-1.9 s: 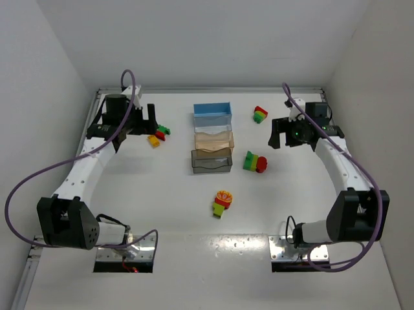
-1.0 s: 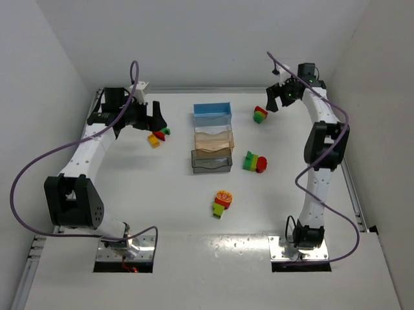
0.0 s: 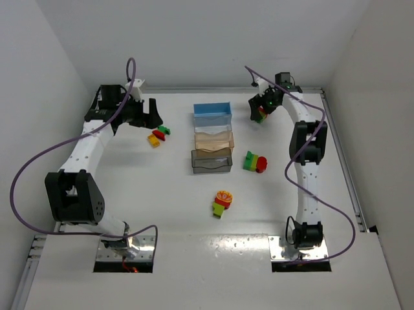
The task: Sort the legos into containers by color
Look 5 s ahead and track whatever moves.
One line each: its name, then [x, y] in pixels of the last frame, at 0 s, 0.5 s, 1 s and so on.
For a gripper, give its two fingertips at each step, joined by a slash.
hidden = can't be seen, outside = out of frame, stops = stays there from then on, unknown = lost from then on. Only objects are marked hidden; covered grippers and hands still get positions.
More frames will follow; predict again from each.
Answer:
red rounded lego brick: [261, 111] [261, 111] [258, 120] [232, 133] [213, 148] [202, 151] [197, 152] [193, 152] [195, 150] [195, 155] [189, 157]
lime lego brick: [260, 114] [260, 114] hidden [234, 139] [218, 153] [207, 155] [202, 156] [199, 156] [199, 154] [199, 158] [195, 162]
green lego brick: [258, 119] [258, 119] [257, 127] [235, 142] [222, 158] [210, 158] [206, 159] [202, 158] [202, 157] [202, 163] [198, 166]
robot's left gripper: [144, 118]/[162, 122] [143, 118]/[161, 122] [152, 126]/[167, 128] [167, 135]/[176, 133] [175, 141]/[183, 140] [185, 146]/[192, 146] [188, 148]/[195, 149] [193, 150]/[199, 152] [195, 152]/[198, 152] [193, 159]/[195, 161] [187, 161]/[190, 165]
robot's right gripper: [252, 119]/[264, 109] [255, 120]/[265, 112] [254, 130]/[260, 124] [236, 146]/[235, 133] [219, 162]/[213, 147] [210, 160]/[202, 146] [206, 162]/[197, 149] [203, 161]/[193, 148] [202, 159]/[193, 147] [210, 170]/[199, 148] [212, 147]/[213, 130]

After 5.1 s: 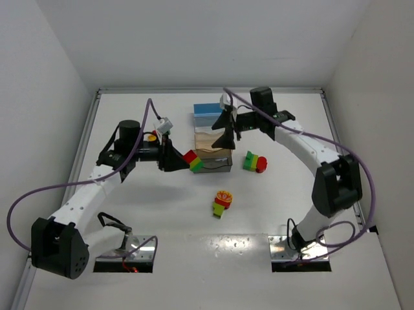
red rounded lego brick: [189, 158] [184, 144] [183, 138] [183, 136] [183, 136] [182, 135] [182, 134] [182, 135] [182, 135] [176, 125] [183, 108]
lime lego brick: [194, 162] [190, 149] [188, 142] [189, 140] [190, 139] [189, 139] [189, 138] [189, 138] [188, 138] [197, 136] [221, 129]
green lego brick: [197, 166] [194, 152] [192, 146] [193, 143] [193, 143] [192, 143] [192, 142] [192, 141] [192, 141] [200, 140] [225, 132]
robot's left gripper: [187, 161]/[190, 165] [182, 146]/[184, 149] [183, 141]/[185, 144] [183, 139]/[185, 142] [183, 139]/[185, 143] [183, 139]/[185, 142] [183, 137]/[186, 141] [183, 135]/[186, 138] [183, 133]/[185, 135] [175, 126]/[177, 128] [181, 107]/[186, 109]
robot's right gripper: [211, 146]/[211, 129] [212, 144]/[207, 136] [205, 142]/[200, 136] [198, 145]/[193, 138] [194, 145]/[190, 140] [193, 145]/[190, 142] [192, 143]/[190, 141] [192, 144]/[190, 142] [192, 143]/[189, 141] [197, 146]/[195, 145] [223, 136]/[223, 132]

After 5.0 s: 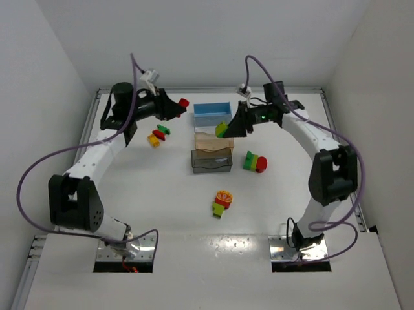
red rounded lego brick: [182, 107] [203, 125] [214, 146] [210, 156] [207, 160] [208, 164] stops
lime lego brick: [221, 129] [245, 128] [255, 128] [257, 129] [256, 131] [240, 138] [230, 140] [229, 139] [227, 138] [224, 137] [216, 137]
green lego brick: [224, 132] [248, 132] [258, 131] [259, 133] [259, 135] [243, 141] [233, 144] [232, 143] [230, 142] [232, 142] [239, 145]
robot's left gripper: [181, 107]/[186, 109] [204, 122]/[207, 125] [212, 146]/[214, 151] [209, 156]/[211, 161] [207, 145]/[213, 157] [222, 121]/[224, 129] [226, 128]/[226, 135] [228, 131]/[227, 137] [230, 133]/[229, 138] [228, 134]/[228, 137] [215, 122]/[217, 126]
robot's right gripper: [223, 136]/[223, 132] [248, 136]/[250, 132] [257, 135]/[259, 131] [258, 136]/[260, 133] [258, 138]/[260, 135] [242, 145]/[242, 141] [234, 148]/[233, 144] [231, 145]/[231, 140] [230, 144]/[229, 140] [231, 147]/[231, 143] [245, 156]/[246, 152]

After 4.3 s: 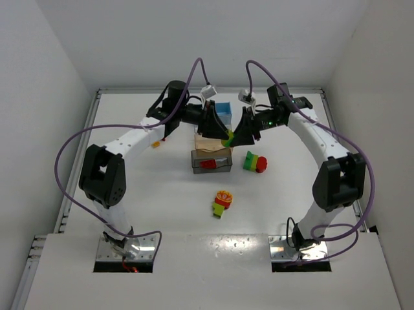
lime lego brick: [226, 138] [219, 137] [212, 137] [206, 139] [209, 143] [212, 145] stops
green lego brick: [229, 141] [236, 144] [243, 146] [249, 149] [239, 131] [227, 112] [217, 97] [215, 103] [215, 111] stops
robot's left gripper: [229, 134]/[229, 137] [217, 118]/[218, 121] [207, 130]/[210, 133] [205, 130]/[210, 135] [202, 124]/[209, 130] [171, 92]/[181, 97] [159, 98]/[170, 102] [155, 101]/[167, 104] [154, 104]/[168, 108] [142, 125]/[160, 127] [141, 144]/[157, 142]
robot's right gripper: [230, 144]/[230, 140] [242, 157]/[242, 153] [248, 153]/[249, 149] [250, 151]/[251, 147] [248, 137]/[249, 134] [220, 92]/[224, 90] [217, 99]/[221, 98] [215, 105]/[219, 104] [213, 108]/[221, 106] [212, 82]/[225, 76] [232, 80]/[247, 74]

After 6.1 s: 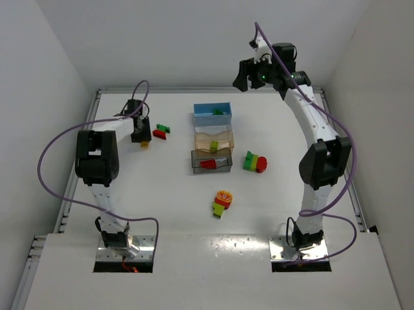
yellow lego brick: [144, 141] [185, 116] [208, 115] [211, 128] stops
red sloped lego brick: [159, 135] [159, 135] [159, 135] [159, 135] [159, 135] [159, 135] [159, 135] [160, 134] [161, 137] [158, 142] [149, 142]
robot's left gripper: [143, 142]/[149, 141] [182, 111]/[188, 114] [209, 116]/[212, 121] [206, 114]/[212, 120] [182, 108]/[192, 111] [157, 117]/[169, 120] [156, 126]/[166, 128] [157, 128]/[167, 131] [161, 130]/[167, 131] [167, 148]/[173, 149] [145, 134]/[151, 133]
robot's right gripper: [234, 84]/[248, 78] [233, 89]/[247, 83] [234, 91]/[248, 85] [235, 90]/[249, 84] [235, 90]/[249, 84] [235, 91]/[249, 85] [234, 92]/[248, 85] [234, 92]/[248, 85] [234, 92]/[248, 85] [233, 96]/[245, 90] [200, 99]/[208, 93]

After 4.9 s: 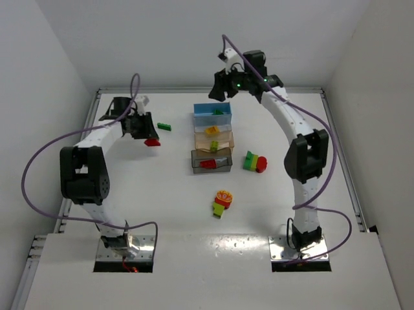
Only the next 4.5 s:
red sloped lego brick: [152, 142] [137, 140] [137, 141] [136, 141] [135, 139] [138, 136] [143, 132] [147, 128] [148, 128] [152, 128]
long flat green lego brick: [164, 127] [164, 127] [164, 127] [164, 127] [164, 127] [178, 109] [200, 80] [214, 83] [216, 99] [221, 110]
robot's left gripper: [152, 137]/[158, 137] [135, 135]/[141, 133] [135, 137]/[141, 135] [134, 137]/[140, 135] [132, 132]/[138, 131] [132, 133]/[137, 131] [137, 128]/[142, 126] [147, 123]/[152, 122] [147, 122]/[152, 121] [151, 125]/[157, 124]
robot's right gripper: [209, 96]/[217, 90] [180, 117]/[187, 109] [168, 128]/[174, 119] [167, 130]/[173, 120] [167, 128]/[171, 123] [168, 129]/[168, 128] [188, 92]/[189, 91] [223, 84]/[224, 83] [221, 101]/[222, 100] [221, 107]/[225, 101]

